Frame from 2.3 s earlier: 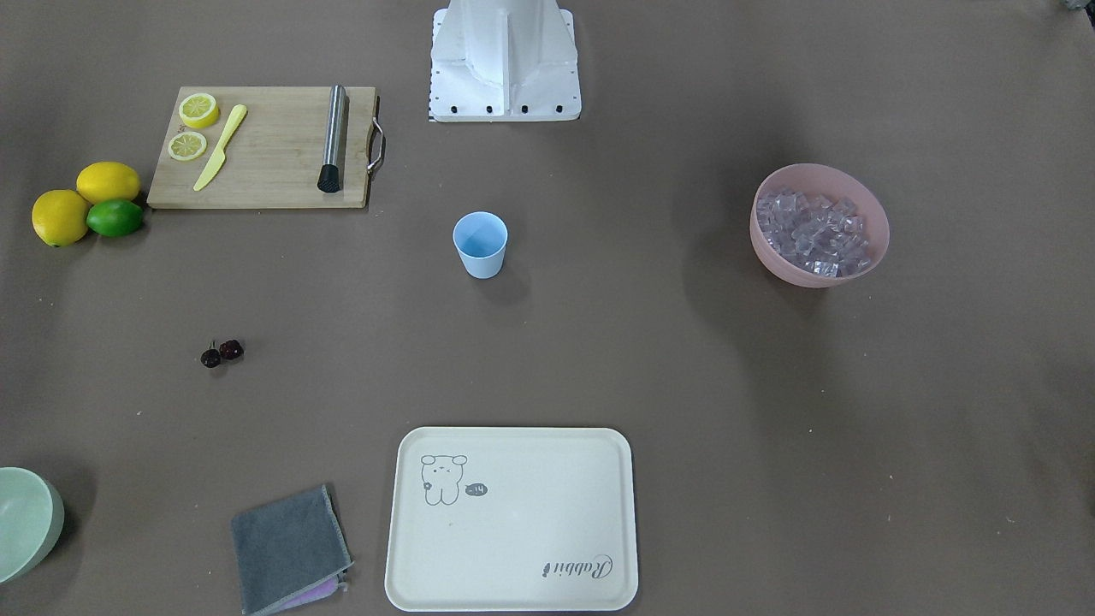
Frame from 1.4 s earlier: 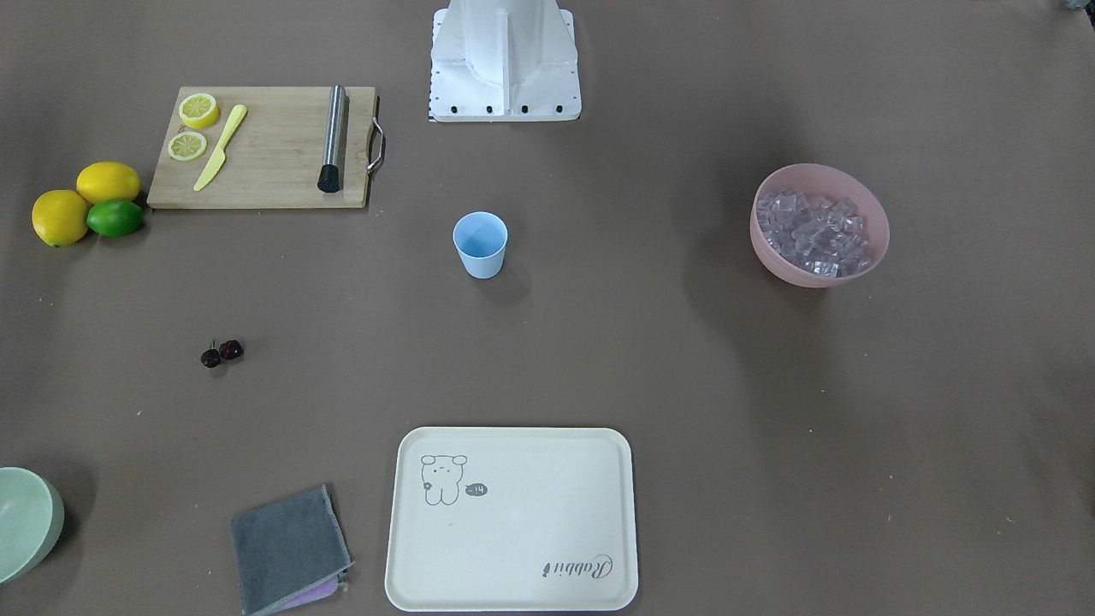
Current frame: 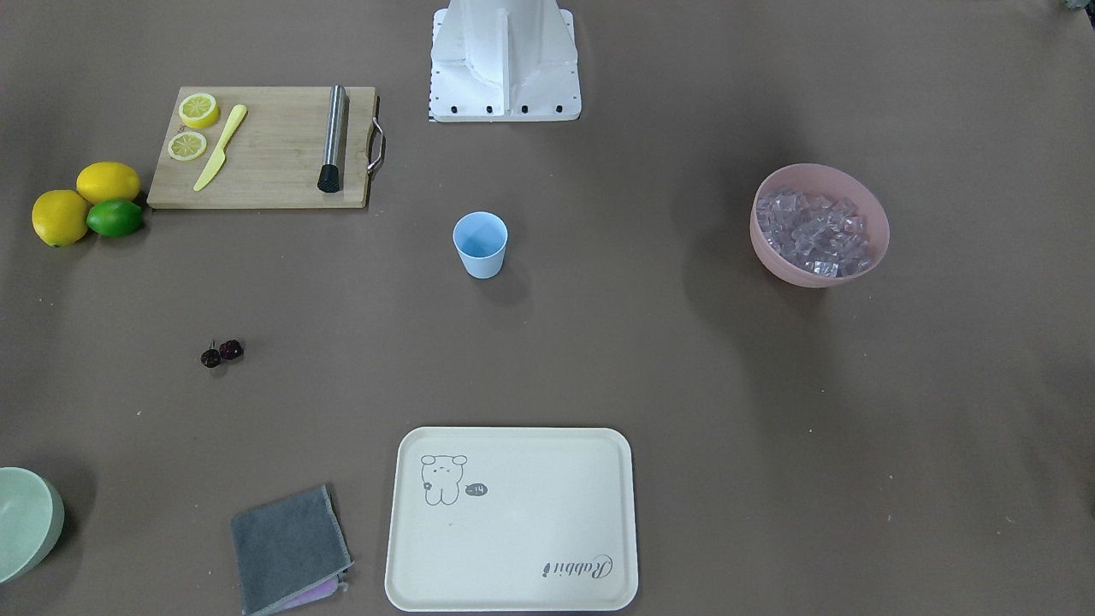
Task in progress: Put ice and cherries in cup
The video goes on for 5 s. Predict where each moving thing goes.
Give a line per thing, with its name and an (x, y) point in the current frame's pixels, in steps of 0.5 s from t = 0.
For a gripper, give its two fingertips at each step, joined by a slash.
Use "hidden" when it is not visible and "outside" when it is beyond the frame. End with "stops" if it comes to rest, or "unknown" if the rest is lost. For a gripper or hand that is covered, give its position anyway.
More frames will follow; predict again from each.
robot's left gripper: outside outside outside outside (1080, 243)/(1011, 212) (995, 270)/(926, 251) (917, 279)/(852, 266) (881, 269)/(821, 258) (857, 262)/(801, 251) (848, 265)/(805, 257) (849, 268)/(807, 260)

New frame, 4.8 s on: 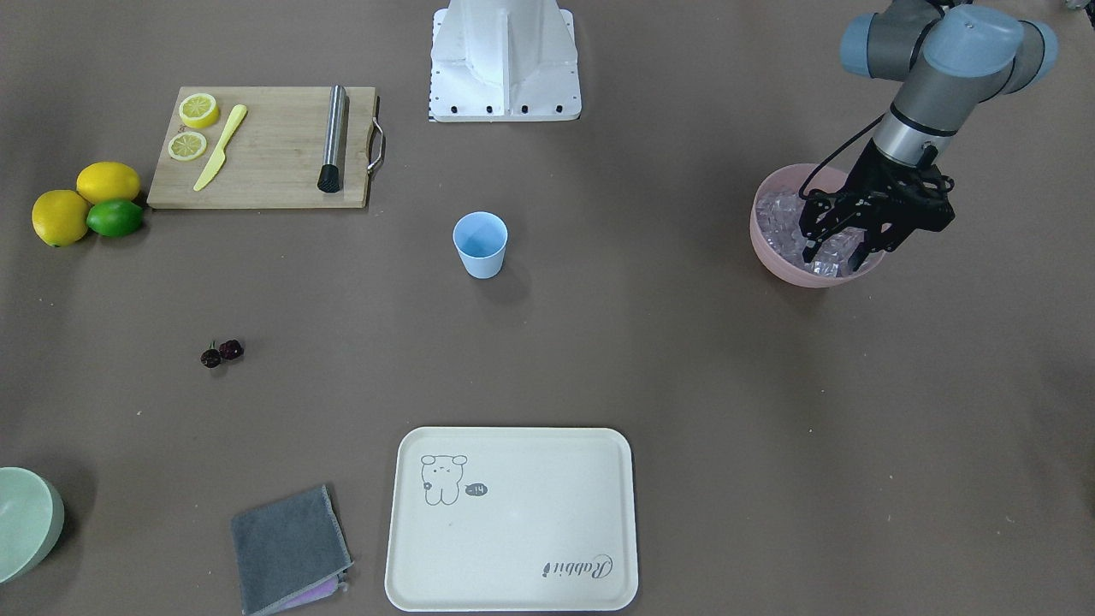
clear ice cube: (825, 267) (825, 267) (825, 267) (825, 267) (829, 265) (821, 260) (771, 245) (700, 227) (554, 200) (512, 201) (494, 207)
robot's left gripper: (849, 267)/(806, 259) (849, 268)/(808, 260) (848, 268)/(808, 261) (848, 269)/(808, 261) (835, 269)/(817, 265) (836, 261)/(820, 258) (834, 245)/(818, 240) (699, 227)/(684, 220) (553, 196)/(537, 188) (519, 211)/(503, 204) (503, 215)/(488, 209)

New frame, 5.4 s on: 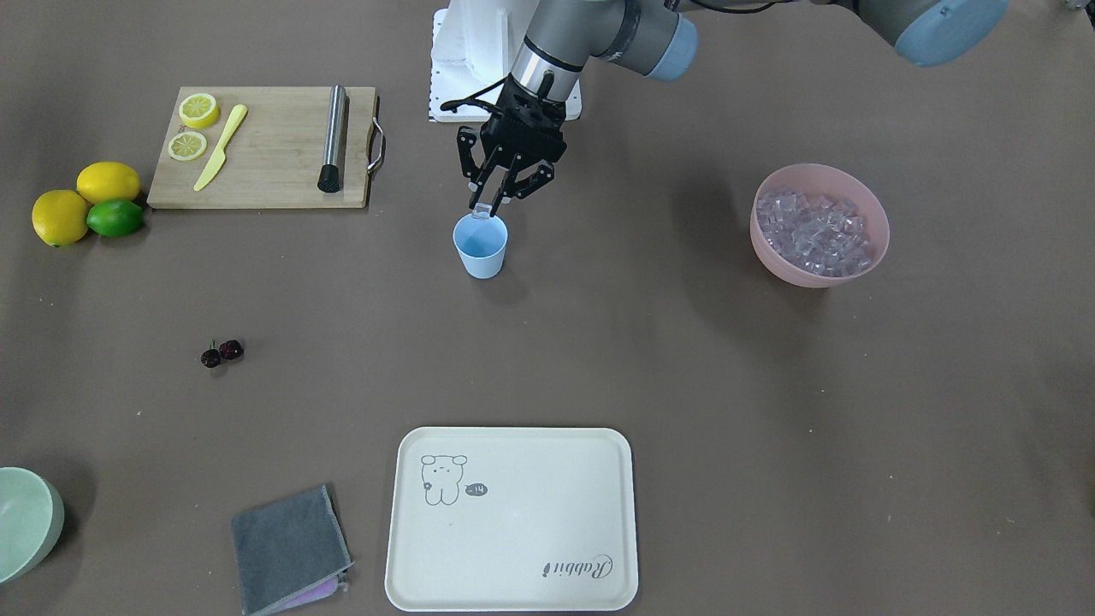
clear ice cube: (481, 212) (485, 246) stops
robot's left gripper: (490, 212)/(475, 206) (483, 219)/(466, 213) (504, 214)/(445, 192) (551, 193)/(489, 170) (696, 200)/(630, 181) (826, 201)/(762, 197) (875, 196)/(818, 204) (861, 192)/(812, 205) (825, 198)/(778, 210) (813, 203)/(775, 212) (815, 206)/(780, 214)

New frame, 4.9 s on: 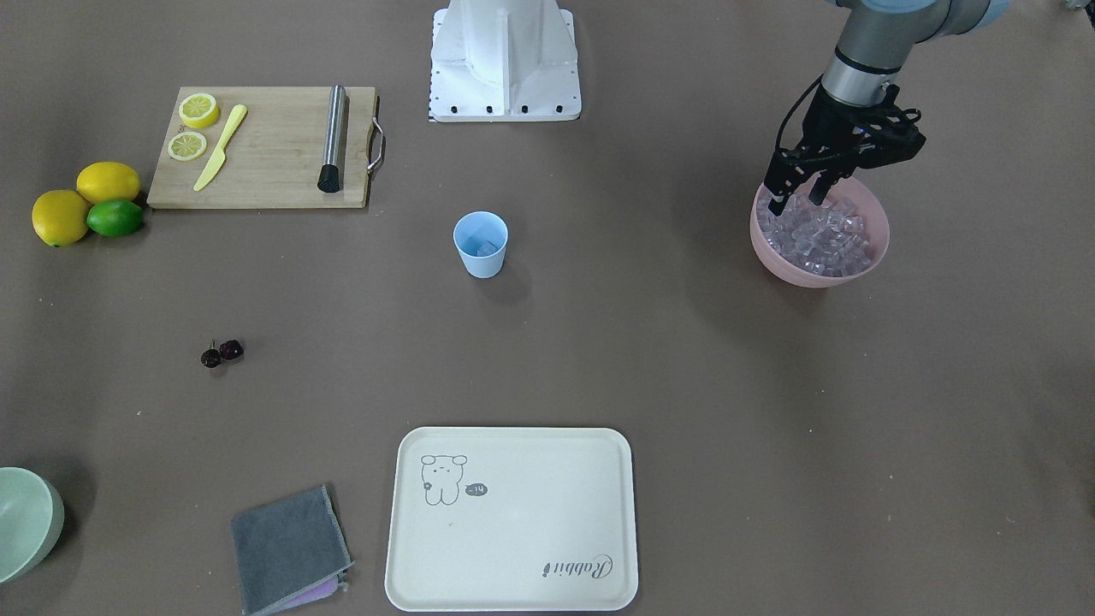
robot's left gripper: (814, 206)/(778, 214) (819, 204)/(784, 212) (812, 201)/(776, 208) (809, 201)/(774, 208) (806, 201)/(773, 207) (800, 198)/(767, 204) (800, 199)/(767, 205) (802, 200)/(770, 205) (793, 204)/(777, 206) (797, 200)/(784, 202) (822, 200)/(810, 201)

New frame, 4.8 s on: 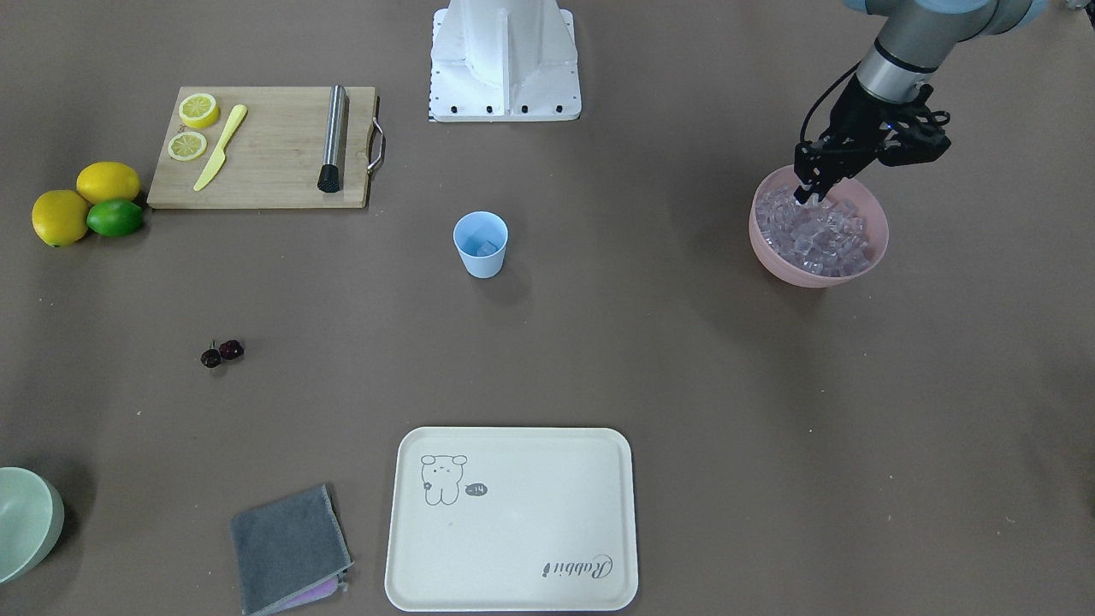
clear ice cube: (809, 200) (731, 210) (652, 220) (573, 230) (538, 231) (508, 231) (488, 234) (483, 243) (479, 252) stops
robot's left gripper: (816, 199)/(803, 201) (804, 205)/(791, 204) (690, 224)/(676, 221) (574, 230)/(559, 226) (526, 221)/(511, 217) (505, 224)/(490, 221) (499, 227)/(476, 223) (522, 218)/(466, 203) (623, 245)/(563, 232) (788, 247)/(728, 240) (864, 228)/(807, 223)

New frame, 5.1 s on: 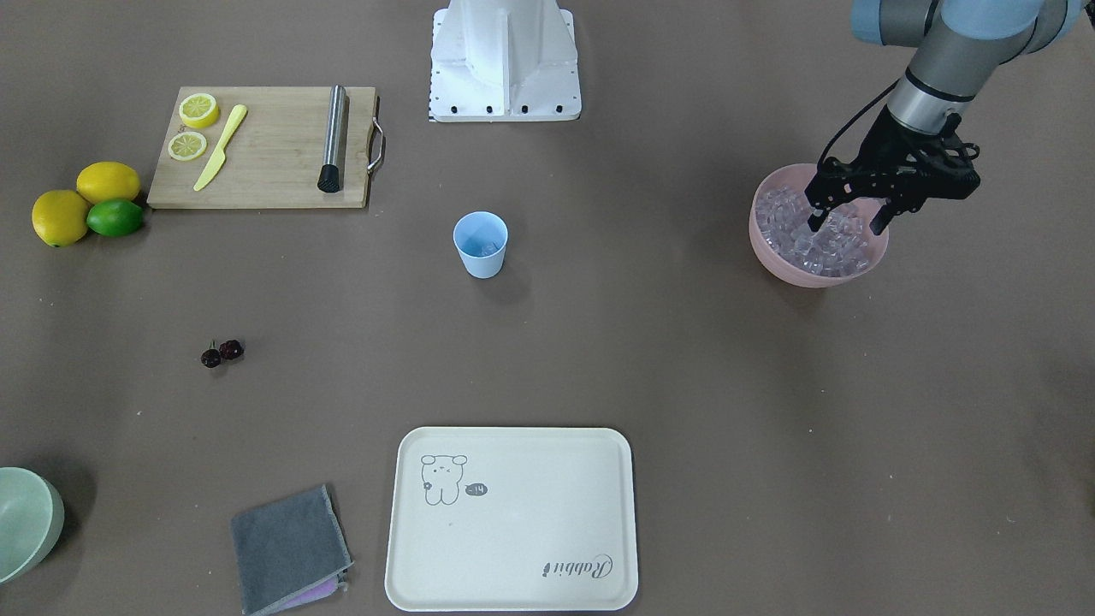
clear ice cube: (811, 241) (811, 241) (811, 241) (811, 241) (811, 241) (811, 242) (811, 243) (824, 237) (840, 229) (829, 222) (744, 221)
robot's left gripper: (869, 231)/(812, 227) (868, 245)/(813, 240) (850, 240)/(796, 234) (833, 241)/(793, 237) (829, 242)/(791, 238) (824, 245)/(789, 240) (815, 245)/(798, 242) (834, 240)/(820, 238) (889, 225)/(875, 223) (837, 222)/(823, 218) (691, 228)/(677, 223)

